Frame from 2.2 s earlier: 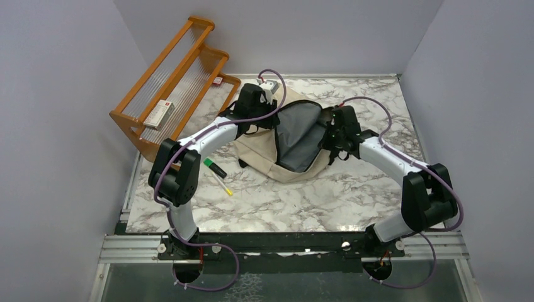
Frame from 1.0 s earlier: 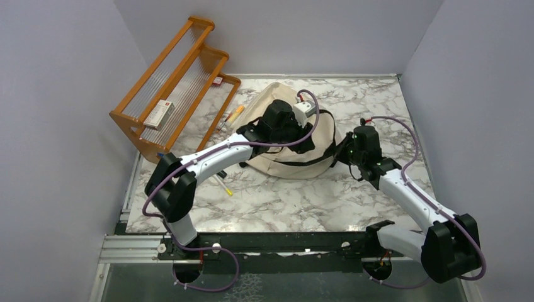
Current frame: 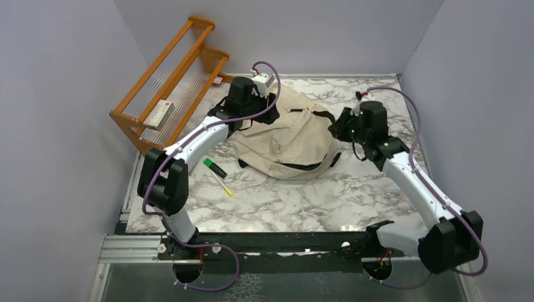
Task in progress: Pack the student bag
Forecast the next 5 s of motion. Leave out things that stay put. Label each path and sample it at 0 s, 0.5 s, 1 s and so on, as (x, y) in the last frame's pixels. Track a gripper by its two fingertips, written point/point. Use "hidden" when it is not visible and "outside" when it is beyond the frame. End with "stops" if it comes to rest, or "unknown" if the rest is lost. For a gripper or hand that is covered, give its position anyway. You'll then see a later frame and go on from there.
robot's left gripper: (269, 111)/(279, 115) (268, 117)/(277, 122) (268, 117)/(277, 121) (268, 117)/(277, 121) (268, 117)/(277, 121) (268, 118)/(277, 122) (267, 119)/(277, 123) (265, 118)/(275, 122) (270, 111)/(281, 116) (288, 100)/(296, 110) (300, 95)/(307, 109)
robot's right gripper: (330, 127)/(334, 128) (316, 108)/(319, 107) (314, 112)/(320, 109) (311, 115)/(319, 110) (305, 113)/(314, 106) (299, 112)/(305, 106) (297, 112)/(298, 111) (305, 110)/(305, 110) (307, 99)/(307, 99) stops

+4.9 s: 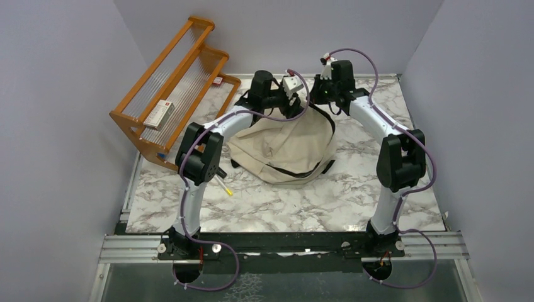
robot's left gripper: (299, 96)/(305, 109) (302, 102)/(307, 113) (303, 109)/(303, 109) (300, 106)/(300, 106) (294, 96)/(294, 96) (293, 98)/(295, 99) (282, 97)/(288, 105) (280, 94)/(287, 102) (279, 98)/(286, 106) (283, 94)/(288, 106) (305, 103)/(304, 116)
robot's right gripper: (307, 98)/(307, 98) (310, 99)/(310, 99) (315, 105)/(315, 105) (325, 112)/(325, 112) (330, 124)/(330, 124) (325, 133)/(325, 133) stops

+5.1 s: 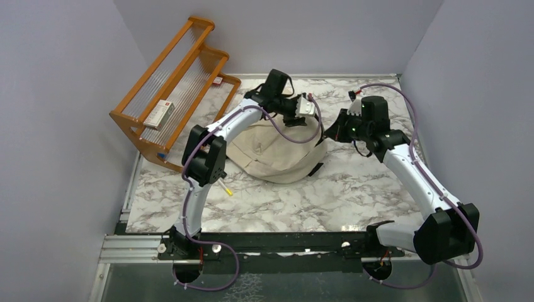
beige backpack: (276, 136) (278, 135) (282, 135) (286, 131) stops
robot's left gripper: (308, 111)/(307, 124) (320, 120)/(318, 127) (322, 121)/(322, 121) (327, 112)/(327, 112) (319, 97)/(319, 97) (310, 93)/(314, 101) (286, 100)/(294, 113) (303, 140)/(309, 155) (308, 146)/(315, 160) (312, 148)/(320, 159) (318, 144)/(324, 153)
robot's right gripper: (327, 132)/(327, 132) (327, 134)/(327, 134) (327, 137)/(327, 137) (324, 143)/(324, 143) (319, 155)/(319, 155) (315, 156)/(315, 156) (319, 153)/(319, 153) (317, 148)/(317, 148) stops

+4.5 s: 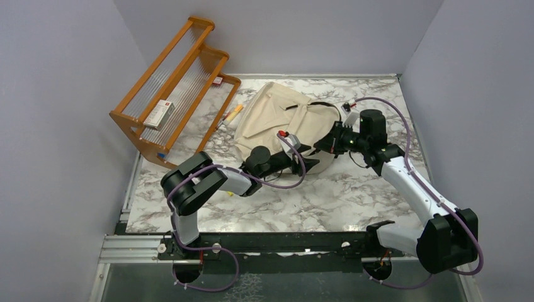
robot's left gripper: (312, 148)/(320, 159) (318, 144)/(324, 153) (321, 147)/(324, 151) (323, 150)/(323, 150) (323, 152)/(323, 152) (323, 154)/(323, 154) (317, 150)/(317, 150) (302, 149)/(302, 149) (285, 150)/(285, 150) (276, 147)/(276, 147) (266, 135)/(275, 143)
robot's right gripper: (315, 144)/(315, 144) (314, 146)/(314, 146) (314, 147)/(315, 147) (317, 141)/(323, 142) (326, 136)/(340, 140) (323, 147)/(332, 152) (328, 147)/(328, 148) (332, 144)/(332, 144) (333, 143)/(333, 143) (336, 143)/(336, 143) (340, 144)/(340, 145)

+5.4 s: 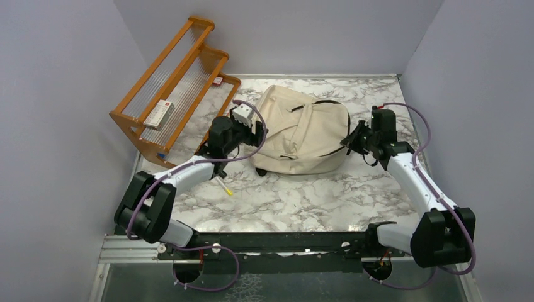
beige backpack: (300, 131) (301, 132) (305, 133) (305, 133) (305, 133) (305, 133) (305, 134) (304, 137) (302, 145) stops
robot's left gripper: (253, 121)/(268, 129) (231, 129)/(250, 131) (221, 131)/(241, 130) (220, 128)/(240, 127) (226, 131)/(245, 130) (240, 116)/(258, 117) (259, 101)/(276, 107) (285, 101)/(295, 113) (292, 107)/(297, 120) (297, 112)/(301, 125) (301, 114)/(304, 121)
robot's right gripper: (345, 142)/(345, 142) (352, 137)/(352, 138) (357, 137)/(361, 139) (357, 122)/(366, 125) (314, 111)/(323, 113) (304, 108)/(313, 109) (308, 114)/(314, 114) (312, 117)/(312, 117) (307, 122)/(308, 122) stops

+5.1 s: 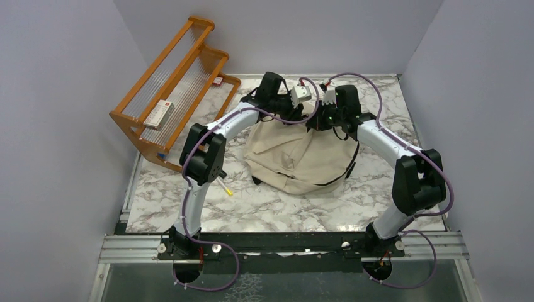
robot's left gripper: (302, 115)/(304, 121) (304, 117)/(304, 117) (302, 124)/(302, 124) (304, 128)/(304, 128) (303, 131)/(303, 131) (299, 141)/(299, 141) (290, 156)/(290, 156) (280, 163)/(280, 163) (277, 168)/(277, 168) stops
robot's right gripper: (307, 124)/(307, 124) (308, 125)/(309, 125) (312, 116)/(320, 118) (306, 117)/(315, 122) (312, 123)/(313, 123) (315, 122)/(315, 122) (316, 121)/(316, 121) (314, 123)/(314, 123) (309, 126)/(317, 131) (291, 136)/(304, 142) (301, 136)/(301, 136)

